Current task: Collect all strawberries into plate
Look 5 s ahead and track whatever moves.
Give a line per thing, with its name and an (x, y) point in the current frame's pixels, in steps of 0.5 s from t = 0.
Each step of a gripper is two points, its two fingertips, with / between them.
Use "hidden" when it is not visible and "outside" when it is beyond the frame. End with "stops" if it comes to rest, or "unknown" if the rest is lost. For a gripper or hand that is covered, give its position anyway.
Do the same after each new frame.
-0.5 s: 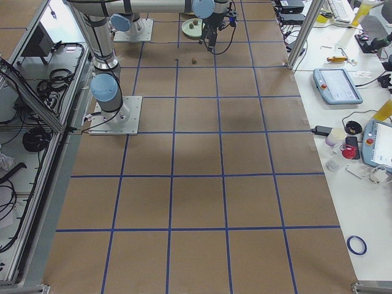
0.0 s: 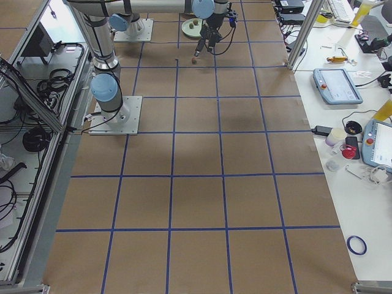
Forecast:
small red strawberry: (194, 61) (194, 61) (194, 61) (196, 55) (200, 43) (201, 31) (199, 26) (200, 32) stops
robot's left gripper: (195, 52)/(194, 57) (194, 58)/(193, 62) (193, 60)/(193, 63) (193, 59)/(193, 61) (198, 48)/(198, 51) (201, 30)/(200, 33) (197, 23)/(197, 26) (202, 17)/(200, 24) (213, 3)/(214, 12) outside/(213, 0) outside/(207, 1)

